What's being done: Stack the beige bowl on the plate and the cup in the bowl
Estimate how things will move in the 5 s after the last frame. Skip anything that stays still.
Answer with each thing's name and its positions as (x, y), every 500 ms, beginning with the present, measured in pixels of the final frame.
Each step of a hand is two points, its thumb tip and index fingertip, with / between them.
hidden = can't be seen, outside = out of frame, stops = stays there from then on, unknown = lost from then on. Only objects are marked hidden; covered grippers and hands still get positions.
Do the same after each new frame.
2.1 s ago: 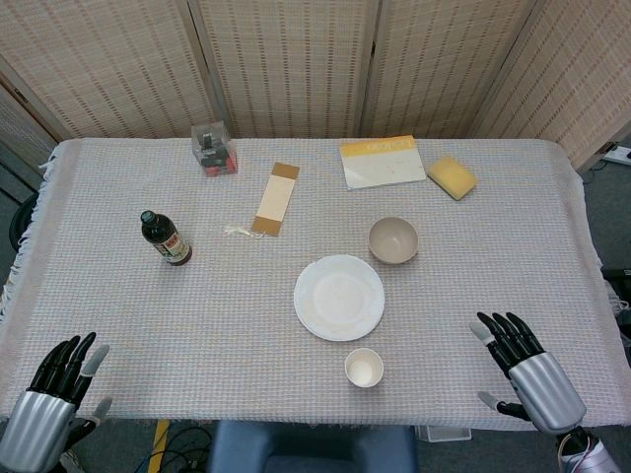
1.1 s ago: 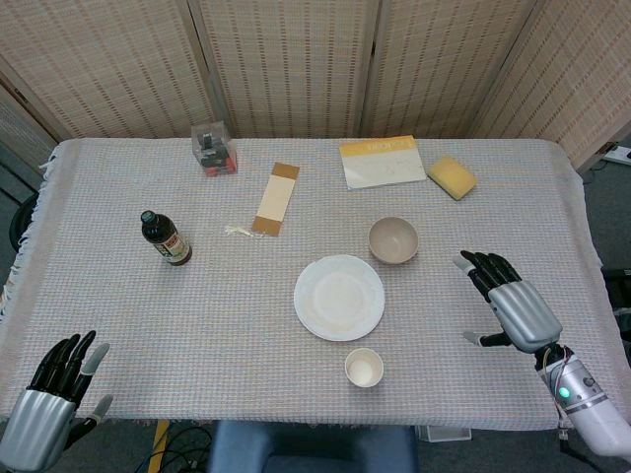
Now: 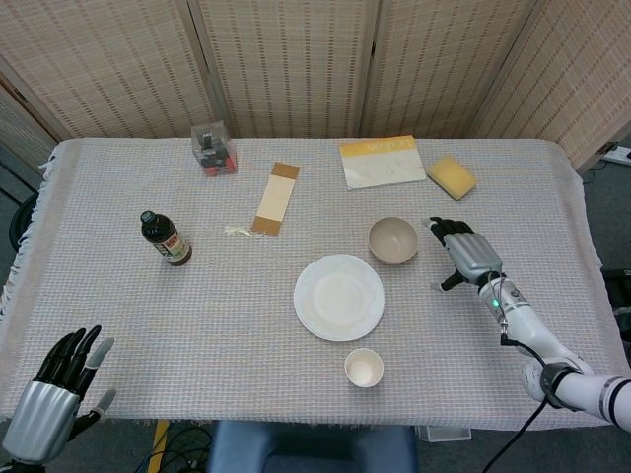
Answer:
beige bowl: (393, 240) (393, 240) (393, 240) (393, 240) (393, 240) (392, 240) (388, 240) (373, 252) (352, 278) (345, 288) (348, 291)
left robot hand: (114, 389)/(112, 338) (111, 382)/(109, 328) (102, 374)/(97, 319) (97, 370)/(88, 316) (93, 370)/(84, 315) (94, 370)/(84, 314) (97, 370)/(89, 315) (100, 370)/(93, 316) (93, 374)/(83, 321) (85, 377)/(71, 323) (85, 376)/(71, 321)
right robot hand: (432, 286)/(422, 221) (417, 276)/(408, 213) (404, 270)/(392, 208) (396, 270)/(384, 213) (392, 269)/(381, 212) (391, 266)/(380, 209) (387, 264)/(377, 206) (375, 279)/(361, 218) (355, 304)/(336, 245) (349, 316)/(327, 257) (362, 324)/(334, 261)

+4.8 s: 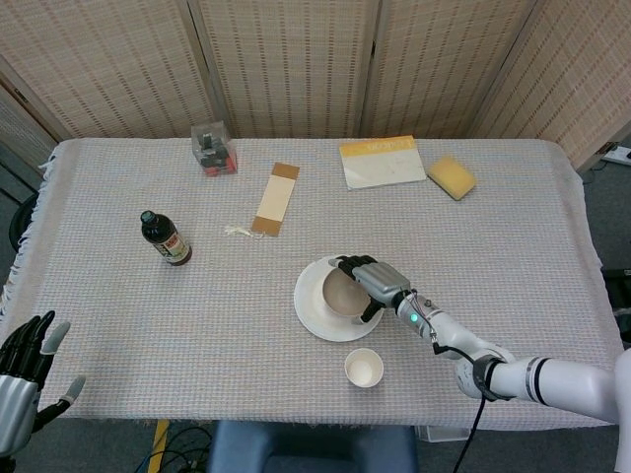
white paper cup: (364, 368) (364, 368) (364, 368) (364, 368) (364, 368) (364, 368) (364, 367) (366, 357) (363, 309) (357, 289) (355, 288)
right robot hand: (355, 321)/(329, 262) (372, 329)/(342, 260) (382, 367)/(338, 304) (389, 393)/(337, 333) (390, 398)/(341, 340) (387, 396)/(341, 345) (380, 390)/(343, 350) (378, 377)/(348, 340) (371, 331)/(350, 289) (364, 310)/(345, 268) (360, 307)/(342, 268)

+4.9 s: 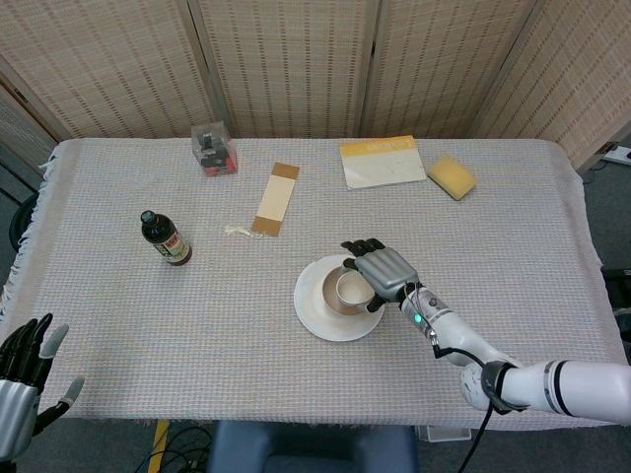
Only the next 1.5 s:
right robot hand: (360, 307)/(341, 268) (361, 306)/(344, 268) (367, 309)/(342, 255) (393, 314)/(365, 244)

